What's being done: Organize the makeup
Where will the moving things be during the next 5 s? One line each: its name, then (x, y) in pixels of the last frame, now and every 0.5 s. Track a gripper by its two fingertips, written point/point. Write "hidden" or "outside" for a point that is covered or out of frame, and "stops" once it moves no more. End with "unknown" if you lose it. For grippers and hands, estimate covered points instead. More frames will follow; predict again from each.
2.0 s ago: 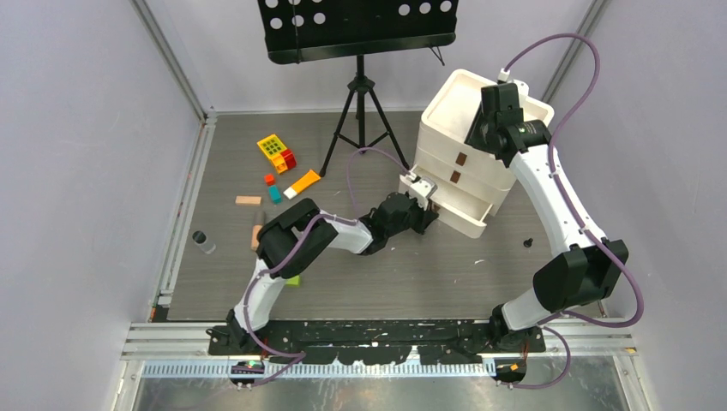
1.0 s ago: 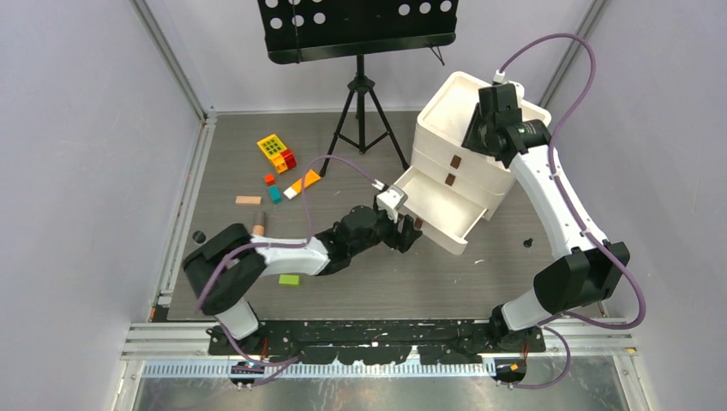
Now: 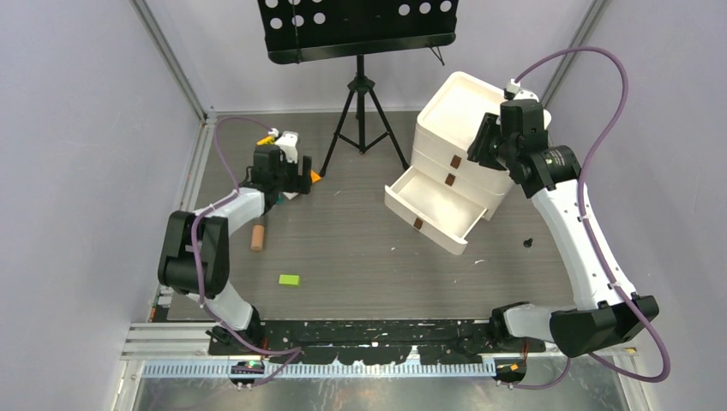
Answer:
orange tube with white cap: (302, 184) (302, 184) (302, 184) (314, 197) (346, 200) (393, 192) (425, 201) (431, 207) stops
robot's left gripper: (288, 177)/(312, 181) (291, 179)/(313, 183) (288, 186)/(306, 190) (294, 194)/(304, 196) (336, 207)/(345, 213) (384, 182)/(390, 191) (419, 194)/(420, 206) (424, 183)/(425, 204) (373, 157)/(396, 181) (305, 207)/(339, 214) (289, 212)/(326, 210)
robot's right gripper: (470, 151)/(483, 154) (472, 150)/(484, 154) (471, 150)/(484, 154) (470, 150)/(483, 154) (469, 150)/(482, 154) (477, 149)/(490, 153) (478, 151)/(491, 154) (478, 151)/(491, 154) (478, 159)/(491, 162) (474, 166)/(487, 169) (465, 164)/(477, 167)

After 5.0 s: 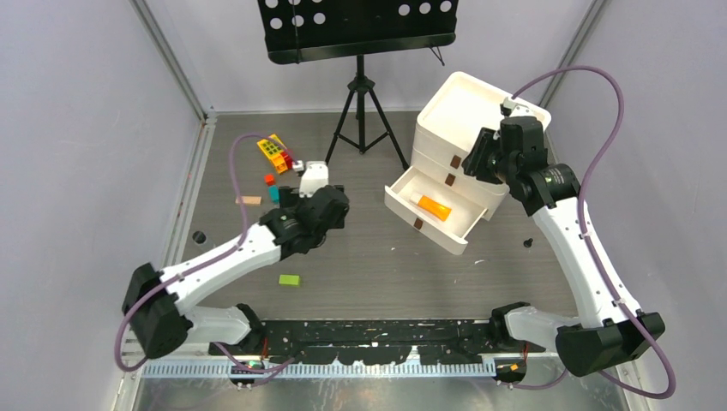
white bottom drawer with brown handle: (437, 207) (437, 207) (437, 207) (438, 206) (440, 203) (445, 197) (451, 191) (456, 185) (461, 181) stops
robot's left gripper: (295, 211)/(332, 210) (340, 216)/(375, 221) (388, 201)/(418, 215) (393, 226)/(421, 241) (406, 218)/(433, 237) (414, 206)/(438, 225) (415, 202)/(439, 221) (432, 186)/(459, 202) (435, 183)/(461, 200) (412, 173)/(440, 192) (296, 182)/(336, 186)
robot's right gripper: (465, 163)/(477, 166) (468, 153)/(481, 156) (467, 137)/(479, 141) (471, 144)/(478, 146) (469, 144)/(476, 146) (466, 144)/(473, 145) (466, 142)/(473, 144) (465, 142)/(471, 143) (465, 142)/(472, 143) (465, 139)/(475, 141) (464, 141)/(478, 145)

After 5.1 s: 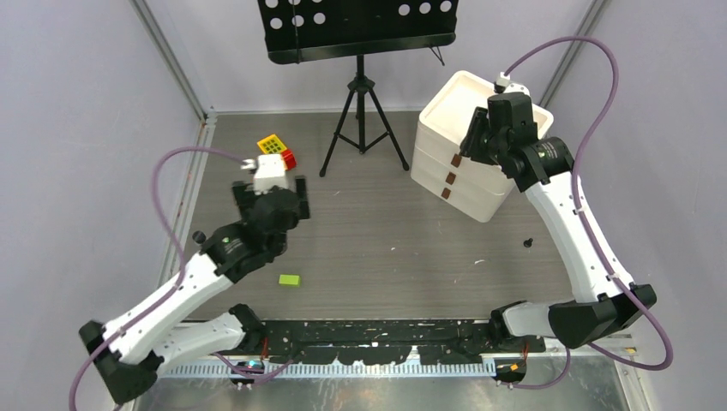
tan foundation bottle with grey cap: hidden (258, 230) (258, 230) (261, 229) (267, 227) (300, 203) (341, 181) (378, 177) (388, 179) stops
robot's left gripper: (258, 196)/(298, 192) (235, 237)/(266, 228) (245, 242)/(269, 233) (254, 240)/(269, 233) (265, 235)/(274, 232) (294, 215)/(304, 214) (339, 184)/(345, 187) (383, 184)/(389, 188) (389, 181)/(395, 186) (393, 186)/(397, 191) (393, 187)/(398, 192)
robot's right gripper: (463, 146)/(476, 149) (458, 156)/(471, 159) (457, 157)/(469, 159) (456, 157)/(469, 159) (459, 159)/(471, 162) (461, 162)/(474, 165) (406, 173)/(420, 172) (372, 184)/(389, 177) (380, 182)/(397, 175) (388, 167)/(405, 163) (383, 174)/(396, 170)

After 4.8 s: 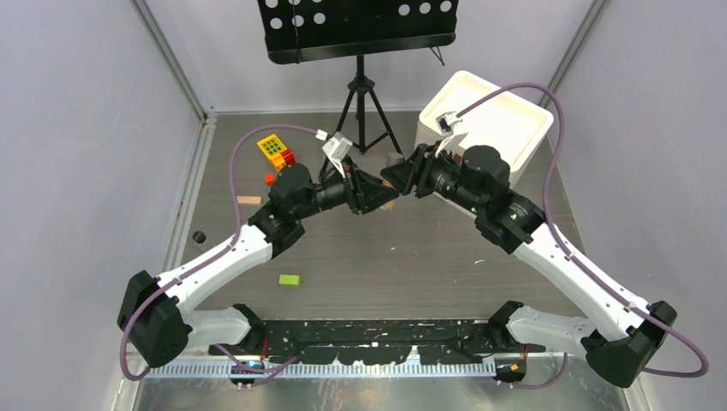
tan foundation bottle with grey cap: (392, 181) (393, 182) hidden hidden hidden hidden (485, 87) stops
robot's left gripper: (393, 187)/(397, 192) (394, 187)/(398, 192) (378, 186)/(397, 202) (327, 204)/(354, 218) (303, 214)/(334, 226) (297, 218)/(328, 230) (293, 218)/(325, 230) (265, 214)/(303, 211) (186, 238)/(222, 214) (178, 250)/(203, 222) (183, 244)/(206, 216)
robot's right gripper: (384, 170)/(396, 167) (386, 176)/(393, 174) (413, 121)/(424, 120) (472, 75)/(485, 76) (482, 77)/(494, 79) (480, 80)/(495, 82) (477, 79)/(505, 83) (504, 37)/(542, 47) (416, 98)/(454, 95) (383, 149)/(417, 140) (382, 150)/(417, 141)

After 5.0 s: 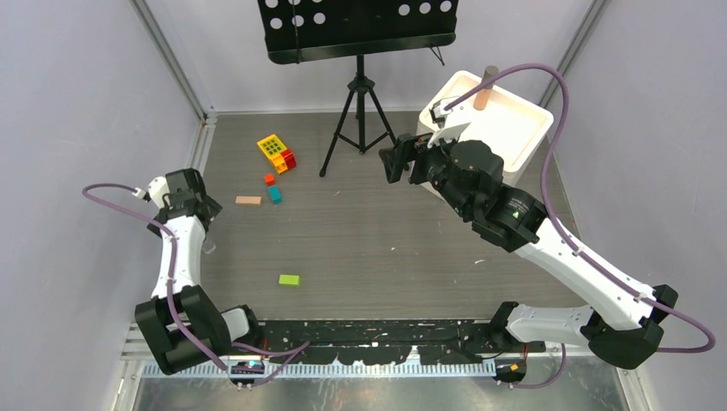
clear bottle with black cap: (203, 242) (203, 242) (206, 236) (241, 208) (309, 184) (348, 202) (355, 200) (356, 200) (359, 198) (370, 191) (445, 116)
robot's left gripper: (183, 244)/(206, 216) (191, 246)/(208, 226) (200, 243)/(208, 234) (232, 198)/(242, 190) (314, 181)/(325, 179) (344, 201)/(355, 201) (347, 201)/(359, 201) (348, 202)/(359, 202) (327, 195)/(359, 196) (315, 179)/(345, 184) (303, 190)/(334, 195)
robot's right gripper: (382, 151)/(416, 142) (381, 152)/(415, 143) (381, 152)/(415, 143) (379, 159)/(412, 146) (347, 219)/(364, 191) (341, 211)/(355, 186) (341, 209)/(353, 190) (342, 207)/(349, 194) (342, 201)/(350, 187) (364, 201)/(373, 189) (429, 110)/(445, 105)

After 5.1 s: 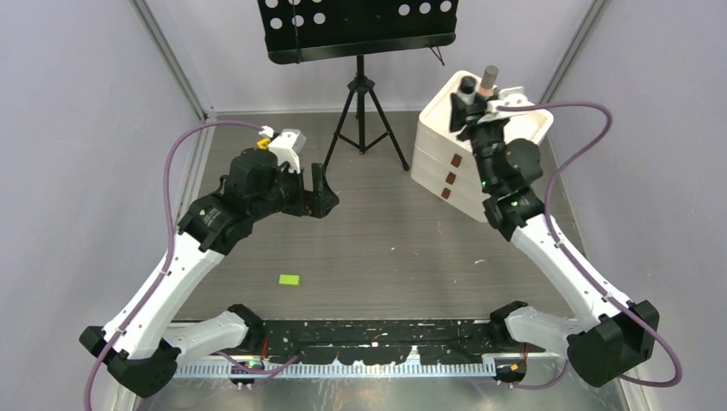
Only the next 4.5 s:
clear bottle with black cap: (466, 94) (512, 83) (503, 97) (496, 105) stops
robot's left gripper: (308, 193)/(338, 198) (310, 191)/(338, 194) (309, 189)/(336, 192) (310, 191)/(337, 194) (311, 191)/(337, 194) (311, 193)/(338, 196) (296, 192)/(328, 192) (272, 207)/(306, 198) (266, 231)/(299, 223) (259, 235)/(292, 227)
robot's right gripper: (456, 93)/(472, 91) (504, 77)/(519, 80) (494, 93)/(507, 94) (488, 101)/(502, 102) (487, 102)/(501, 102) (484, 101)/(510, 101) (519, 64)/(553, 73) (518, 113)/(539, 133) (508, 192)/(530, 215) (506, 221)/(530, 245)

